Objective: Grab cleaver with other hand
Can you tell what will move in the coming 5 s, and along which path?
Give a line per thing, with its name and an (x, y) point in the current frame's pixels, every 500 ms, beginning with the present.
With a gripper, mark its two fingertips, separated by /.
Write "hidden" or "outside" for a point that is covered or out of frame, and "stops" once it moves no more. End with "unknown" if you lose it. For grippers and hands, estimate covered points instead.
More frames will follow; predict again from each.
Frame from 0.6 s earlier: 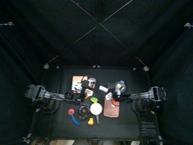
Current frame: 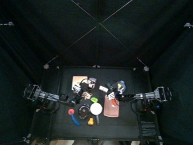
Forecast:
wooden toy cleaver: (91, 86) (97, 91) (102, 95) (107, 98) (110, 100) (111, 100) (111, 96) (110, 95) (110, 96) (110, 96) (112, 97)
left gripper: (87, 86)/(88, 87) (92, 90)/(93, 91) (97, 94)/(97, 95) (101, 96)/(101, 98) (105, 98)/(104, 99) (106, 97)/(105, 98) (104, 93)/(104, 94) (103, 93)/(103, 94) (102, 94)/(102, 95) (103, 95)/(102, 96) (105, 95)/(105, 96)
right gripper: (109, 90)/(116, 84) (110, 94)/(116, 88) (111, 98)/(116, 91) (112, 100)/(117, 93) (112, 100)/(117, 93) (112, 99)/(117, 93) (113, 98)/(118, 93) (115, 97)/(120, 92) (116, 98)/(120, 93) (116, 99)/(119, 94) (115, 100)/(118, 95)

